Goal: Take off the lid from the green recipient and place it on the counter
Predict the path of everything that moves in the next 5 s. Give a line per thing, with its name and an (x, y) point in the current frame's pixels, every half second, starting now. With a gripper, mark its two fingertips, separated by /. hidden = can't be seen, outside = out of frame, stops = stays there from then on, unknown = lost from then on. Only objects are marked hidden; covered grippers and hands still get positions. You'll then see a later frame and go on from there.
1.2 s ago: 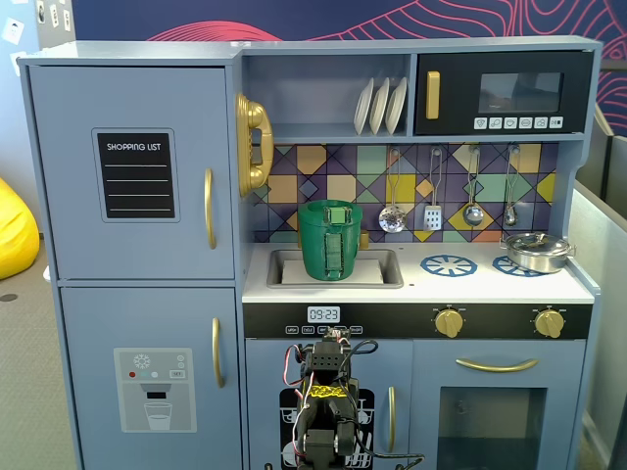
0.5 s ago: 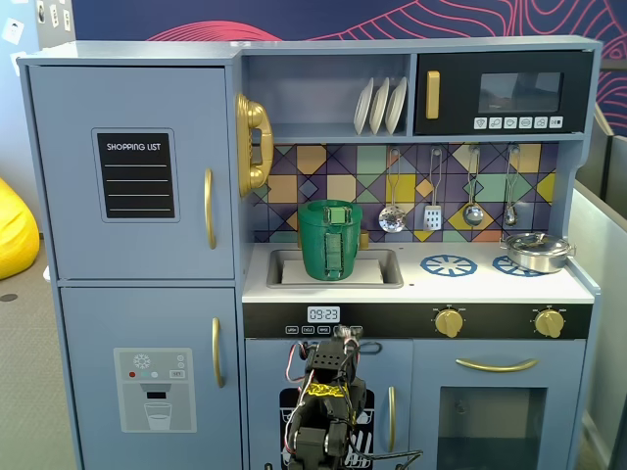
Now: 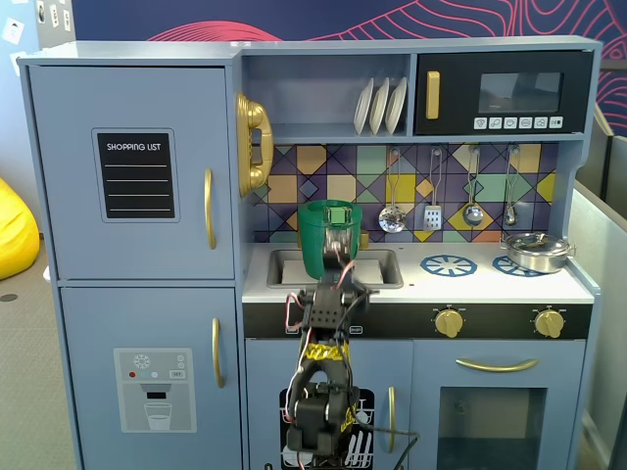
green round lid: (330, 212) (330, 212) (330, 212) (330, 212) (330, 212) (331, 212) (332, 212) (348, 198) (385, 187) (456, 224) (464, 255)
black robot gripper: (331, 268)/(346, 269) (314, 243)/(352, 244) (298, 218)/(359, 219) (295, 216)/(354, 216) (298, 215)/(354, 214) (309, 214)/(353, 213) (322, 213)/(351, 213) (342, 202)/(364, 202) (377, 193)/(399, 194) (438, 225)/(461, 228) (449, 255)/(471, 258)

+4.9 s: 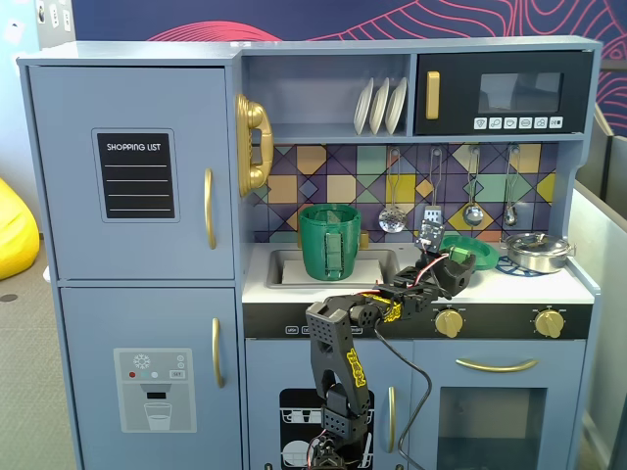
green round lid: (466, 253) (454, 262) (451, 268) stops
black robot gripper: (452, 254)/(473, 258) (440, 258)/(461, 261) (438, 263)/(459, 266) (432, 266)/(458, 270) (422, 265)/(455, 269) (406, 269)/(442, 273) (382, 284)/(416, 287) (358, 308)/(380, 310) (350, 340)/(362, 342) (338, 363)/(347, 364) (329, 375)/(338, 375)

